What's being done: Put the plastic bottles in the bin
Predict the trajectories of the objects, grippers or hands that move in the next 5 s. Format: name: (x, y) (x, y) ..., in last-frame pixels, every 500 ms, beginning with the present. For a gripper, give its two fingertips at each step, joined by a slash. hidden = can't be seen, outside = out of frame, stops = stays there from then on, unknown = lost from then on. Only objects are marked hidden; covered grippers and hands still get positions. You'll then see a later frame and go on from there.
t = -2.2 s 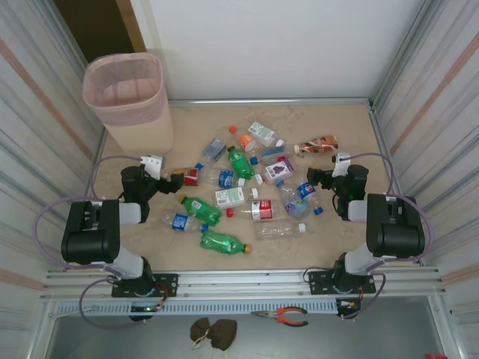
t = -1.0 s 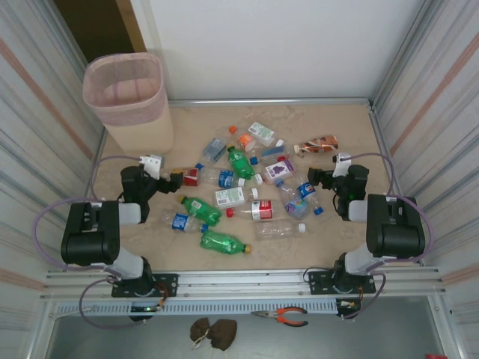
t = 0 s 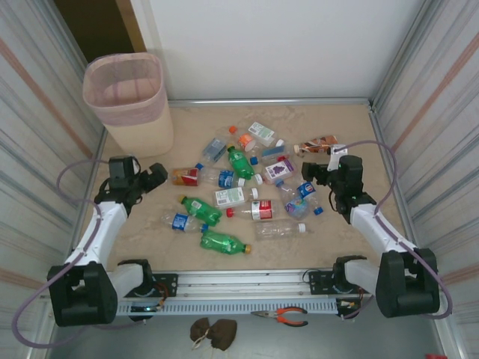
clear bottle with blue label: (184, 222) (184, 222) (184, 222) (184, 222) (182, 221) (176, 210) (162, 164) (144, 93) (134, 64) (136, 76) hidden
robot's left gripper: (141, 185)/(162, 172) (152, 218)/(165, 196) (166, 230)/(174, 206) (170, 230)/(177, 209) (170, 227)/(175, 212) (162, 215)/(168, 200) (147, 165)/(155, 154) (126, 73)/(140, 68) (118, 44)/(135, 43) (131, 83)/(146, 82) (139, 111)/(151, 109)
robot's right gripper: (308, 163)/(333, 162) (310, 165)/(335, 166) (311, 167)/(337, 168) (311, 168)/(338, 169) (313, 168)/(339, 169) stops

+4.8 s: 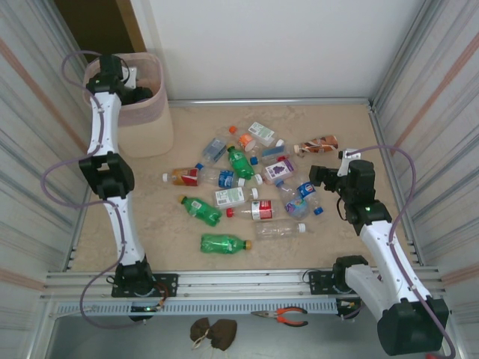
cream bin with pink liner: (129, 104) (131, 110) (133, 116) (134, 120) (134, 120) (134, 120) (134, 120) (134, 120) (134, 120) (132, 120) (128, 117)
robot's left gripper: (137, 102)/(150, 101) (140, 120)/(152, 118) (151, 123)/(163, 121) (151, 119)/(164, 117) (138, 98)/(154, 97) (134, 95)/(150, 95) (146, 123)/(162, 122) (141, 113)/(160, 112) (146, 95)/(166, 97) (190, 114)/(207, 119) (175, 109)/(192, 112)

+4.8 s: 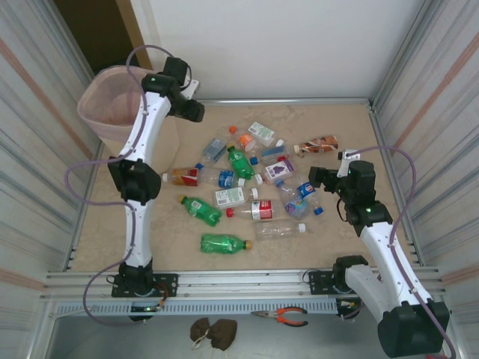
bottle with red and gold label: (184, 177) (184, 177) (184, 177) (184, 177) (184, 177) (185, 175) (183, 160) (180, 129) (160, 83) (137, 88) (128, 104)
robot's left gripper: (181, 112)/(198, 117) (185, 118)/(201, 120) (185, 154)/(199, 143) (186, 182)/(191, 164) (191, 187)/(192, 166) (192, 184)/(193, 168) (191, 168)/(192, 153) (197, 137)/(206, 125) (172, 92)/(188, 94) (120, 92)/(136, 93) (117, 116)/(130, 116)

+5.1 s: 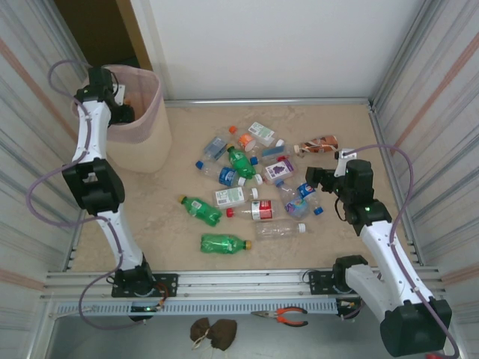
Pepsi bottle with blue cap: (308, 193) (308, 193) (308, 193) (308, 193) (308, 193) (308, 193) (308, 193) (310, 192) (313, 190) (312, 186) (298, 168)
robot's left gripper: (117, 120)/(129, 120) (130, 142)/(144, 142) (137, 146)/(154, 144) (132, 127)/(151, 124) (127, 113)/(146, 110) (133, 105)/(150, 103) (143, 112)/(157, 110) (145, 113)/(159, 110) (152, 115)/(165, 113) (173, 119)/(186, 120) (202, 113)/(211, 123)
robot's right gripper: (312, 169)/(339, 169) (312, 169)/(339, 170) (312, 169)/(339, 170) (311, 172)/(338, 172) (307, 172)/(333, 173) (298, 176)/(322, 177) (295, 180)/(317, 181) (302, 181)/(321, 183) (308, 183)/(323, 185) (309, 174)/(323, 177) (294, 147)/(308, 145)

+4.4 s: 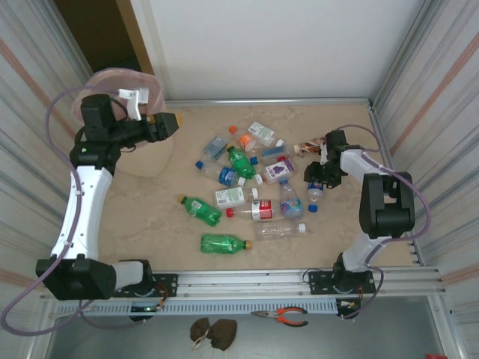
Pepsi bottle with blue cap: (315, 189) (301, 172) (286, 154) (273, 141) (267, 143) (251, 131) (200, 100) hidden hidden hidden hidden
robot's left gripper: (168, 119)/(181, 119) (195, 115)/(205, 122) (229, 118)/(234, 137) (264, 134)/(263, 158) (279, 145)/(276, 161) (267, 138)/(267, 153) (199, 94)/(211, 106) (123, 86)/(138, 92) (103, 95)/(117, 99) (105, 111)/(118, 115) (114, 134)/(129, 137)
robot's right gripper: (308, 180)/(322, 182) (298, 152)/(313, 152) (280, 134)/(291, 126) (267, 135)/(275, 120) (260, 137)/(268, 122) (266, 142)/(282, 116) (281, 138)/(304, 112) (277, 137)/(301, 114) (279, 143)/(302, 120) (277, 149)/(300, 126) (277, 151)/(299, 129)

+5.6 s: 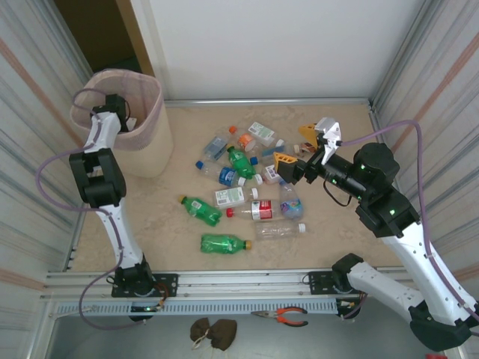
brown coffee bottle: (317, 145) (317, 145) (317, 145) (317, 145) (317, 145) (317, 145) (317, 145) (317, 148) (322, 147) (320, 148) (296, 157)
robot's left gripper: (120, 151)/(138, 152) (116, 139)/(138, 139) (119, 115)/(141, 114) (136, 107)/(153, 106) (160, 122)/(172, 121) (164, 124)/(176, 123) (166, 123)/(177, 122) (166, 123)/(177, 123) (180, 127)/(191, 130) (221, 142)/(231, 153) (255, 163)/(263, 178)
robot's right gripper: (276, 153)/(299, 130) (278, 151)/(301, 129) (303, 130)/(329, 126) (325, 129)/(347, 144) (326, 132)/(340, 153) (328, 133)/(334, 156) (326, 134)/(330, 154) (326, 144)/(329, 159) (335, 143)/(337, 157) (336, 131)/(346, 142) (291, 139)/(303, 136)

